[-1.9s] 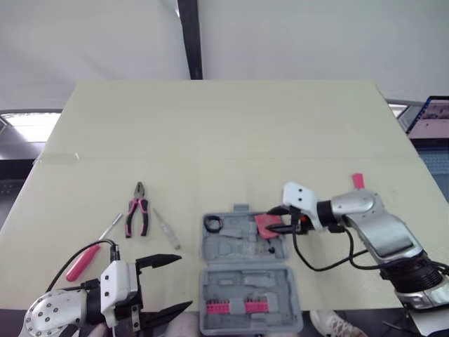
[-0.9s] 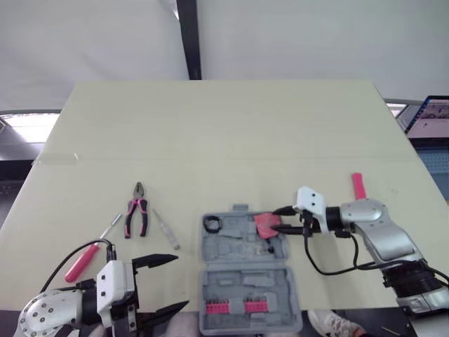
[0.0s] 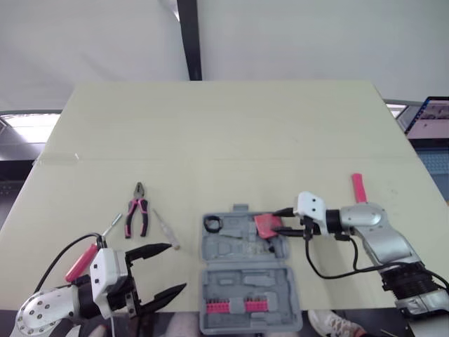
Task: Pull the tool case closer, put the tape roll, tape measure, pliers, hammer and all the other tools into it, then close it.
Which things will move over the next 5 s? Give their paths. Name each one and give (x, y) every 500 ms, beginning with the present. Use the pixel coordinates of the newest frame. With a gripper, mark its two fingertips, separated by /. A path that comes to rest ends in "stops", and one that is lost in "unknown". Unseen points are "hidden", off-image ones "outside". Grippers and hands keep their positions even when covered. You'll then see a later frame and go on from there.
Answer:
left gripper: (173, 245)/(187, 284) (171, 243)/(187, 280) (172, 241)/(188, 279) (173, 241)/(187, 278) (173, 241)/(187, 279) (173, 240)/(188, 279) (171, 237)/(188, 273) (165, 243)/(183, 277) (152, 265)/(174, 299) (133, 255)/(161, 270) (115, 235)/(148, 233)
right gripper: (272, 214)/(271, 229) (272, 216)/(271, 231) (270, 217)/(269, 232) (268, 218)/(267, 233) (267, 219)/(265, 234) (267, 221)/(265, 235) (276, 217)/(274, 232) (297, 228)/(294, 248) (330, 265)/(324, 297) (327, 253)/(322, 291) (313, 233)/(308, 272)

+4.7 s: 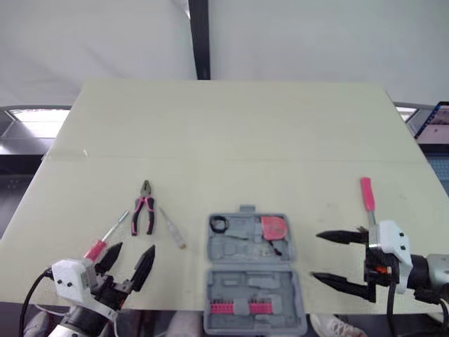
pink and black pliers: (144, 209) (144, 209) (144, 209) (144, 209) (144, 209) (144, 209) (144, 209) (139, 206) (138, 197) (175, 203) (210, 230)
left gripper: (123, 242)/(154, 245) (110, 230)/(143, 226) (107, 221)/(141, 215) (120, 219)/(152, 215) (128, 217)/(153, 213) (129, 209)/(154, 207) (130, 206)/(154, 204) (135, 201)/(148, 200) (135, 192)/(147, 191) (173, 199)/(187, 208) (213, 222)/(217, 241)
right gripper: (316, 235)/(311, 274) (311, 232)/(306, 271) (307, 230)/(301, 268) (307, 230)/(300, 267) (308, 230)/(301, 267) (311, 230)/(303, 267) (311, 230)/(302, 266) (311, 229)/(302, 265) (310, 227)/(302, 263) (305, 220)/(297, 257) (279, 221)/(276, 263)

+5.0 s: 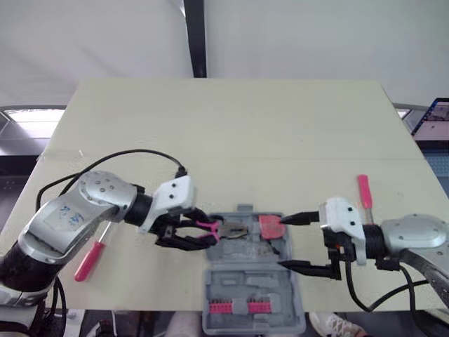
pink tape measure: (273, 227) (271, 226) (269, 225) (269, 225) (269, 225) (269, 225) (267, 225) (266, 224) stops
pink and black pliers: (210, 230) (224, 228) (235, 224) (235, 224) (237, 226) (236, 228) (234, 230) (243, 236) (240, 238) (235, 242) (233, 245)
left gripper: (213, 222)/(217, 241) (226, 218)/(229, 237) (235, 215)/(238, 233) (235, 215)/(239, 233) (237, 216)/(241, 235) (234, 209)/(237, 232) (227, 189)/(227, 222) (180, 212)/(183, 255) (154, 225)/(162, 267) (148, 232)/(158, 274) (149, 235)/(158, 277)
right gripper: (279, 221)/(276, 263) (262, 218)/(258, 255) (253, 212)/(246, 245) (251, 212)/(244, 245) (248, 216)/(243, 242) (248, 223)/(244, 236) (250, 225)/(247, 238) (260, 228)/(258, 244) (256, 229)/(255, 243) (250, 231)/(249, 245) (247, 235)/(247, 248)

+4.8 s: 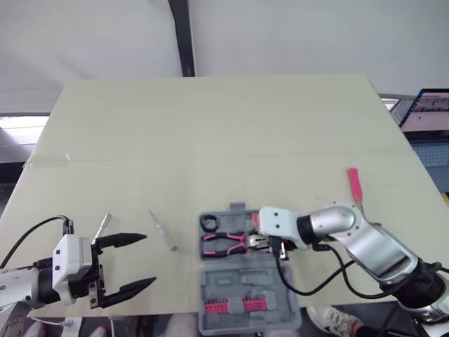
left gripper: (147, 236)/(156, 277) (150, 234)/(159, 275) (152, 232)/(161, 273) (154, 230)/(163, 270) (157, 229)/(166, 269) (158, 229)/(167, 269) (158, 229)/(168, 269) (160, 229)/(169, 269) (161, 229)/(170, 270) (162, 230)/(171, 270) (156, 241)/(170, 277)
right gripper: (248, 233)/(248, 247) (245, 237)/(245, 250) (244, 233)/(244, 254) (235, 236)/(235, 249) (228, 243)/(228, 246) (228, 249)/(229, 252) (228, 251)/(229, 254) (227, 250)/(228, 254) (227, 246)/(228, 249) (226, 241)/(227, 244) (279, 247)/(275, 267)

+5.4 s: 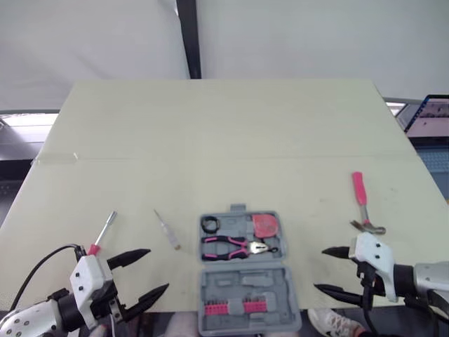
pink tape measure: (265, 225) (265, 225) (265, 225) (265, 225) (264, 222) (264, 217) (265, 214) (266, 211) (265, 207) (263, 203) (262, 201)
pink and black pliers: (234, 249) (234, 249) (234, 249) (234, 248) (233, 245) (234, 239) (235, 235) (236, 232) (236, 227) (233, 221) (233, 220)
grey tool case: (246, 272) (246, 272) (246, 272) (246, 271) (245, 268) (246, 261) (247, 257) (247, 252) (246, 247) (244, 241) (243, 239)
black tape roll: (210, 225) (210, 225) (210, 225) (209, 224) (209, 222) (210, 217) (212, 213) (213, 210) (214, 205) (212, 200) (212, 199)
left gripper: (151, 250)/(169, 284) (164, 259)/(173, 280) (184, 265)/(185, 268) (196, 266)/(196, 269) (204, 262)/(204, 264) (206, 256)/(206, 258) (208, 251)/(208, 253) (208, 247)/(208, 249) (208, 241)/(208, 243) (207, 235)/(207, 238) (207, 233)/(207, 236)
right gripper: (321, 252)/(314, 285) (316, 258)/(312, 275) (298, 264)/(299, 267) (286, 264)/(287, 266) (279, 258)/(280, 260) (279, 251)/(279, 253) (279, 247)/(280, 250) (279, 244)/(280, 246) (278, 240)/(279, 242) (276, 234)/(276, 236) (275, 232)/(275, 235)

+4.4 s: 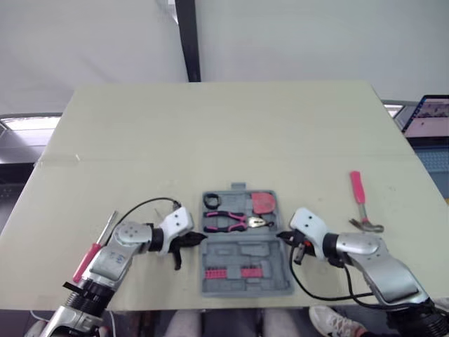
left gripper: (207, 236)/(207, 238) (207, 234)/(207, 236) (206, 232)/(206, 234) (198, 229)/(198, 231) (185, 225)/(185, 227) (171, 222)/(172, 224) (150, 234)/(160, 242) (135, 245)/(159, 261) (132, 249)/(158, 263) (131, 240)/(159, 241) (144, 216)/(174, 209)
right gripper: (276, 234)/(276, 237) (275, 233)/(276, 235) (274, 231)/(275, 233) (280, 231)/(281, 233) (291, 231)/(292, 234) (302, 232)/(303, 234) (317, 238)/(312, 249) (332, 241)/(320, 265) (333, 235)/(320, 261) (326, 217)/(312, 249) (326, 207)/(313, 238)

